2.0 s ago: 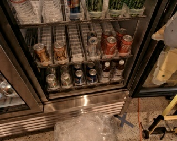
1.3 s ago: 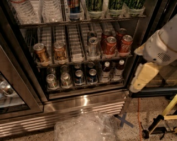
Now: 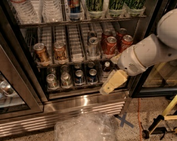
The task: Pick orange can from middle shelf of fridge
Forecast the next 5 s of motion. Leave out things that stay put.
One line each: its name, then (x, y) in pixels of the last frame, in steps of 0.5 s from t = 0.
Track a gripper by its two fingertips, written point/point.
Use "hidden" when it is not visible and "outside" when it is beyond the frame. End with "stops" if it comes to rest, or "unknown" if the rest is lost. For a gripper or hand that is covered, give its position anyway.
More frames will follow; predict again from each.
robot gripper with yellow fingers: (102, 92)/(111, 59) (87, 98)/(99, 65) (72, 103)/(87, 70) (50, 109)/(70, 71) (26, 111)/(53, 71) (20, 114)/(48, 74) (14, 116)/(44, 76) (4, 124)/(42, 88) (0, 130)/(43, 97) (0, 131)/(46, 102) (5, 116)/(51, 91)

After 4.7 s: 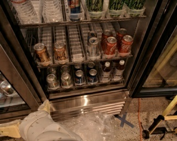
robot gripper with yellow fingers: (0, 129)/(47, 100) (8, 109)/(53, 87) (16, 91)/(59, 77) (14, 91)/(57, 75) (15, 88)/(57, 73) (17, 82)/(51, 70) (22, 74)/(41, 67) (20, 73)/(45, 65) (21, 71)/(47, 63) (25, 67)/(46, 60) (28, 64)/(47, 58)

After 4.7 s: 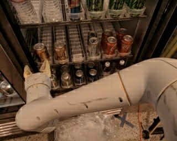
robot gripper with yellow fingers: (27, 66)/(46, 59) (28, 63)/(48, 57) (30, 60)/(49, 54) (31, 57)/(49, 51) (32, 56)/(50, 50) (32, 54)/(50, 49) (33, 53)/(50, 47) (34, 51)/(50, 46) (34, 51)/(50, 46) (34, 51)/(49, 46) (33, 51)/(48, 45)

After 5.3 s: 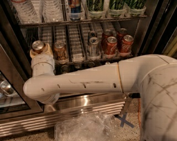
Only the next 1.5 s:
orange can: (41, 50) (40, 53) (40, 56) (40, 58)
robot gripper with yellow fingers: (32, 50)/(47, 44) (30, 54)/(47, 47) (29, 57)/(48, 49) (28, 60)/(48, 51)

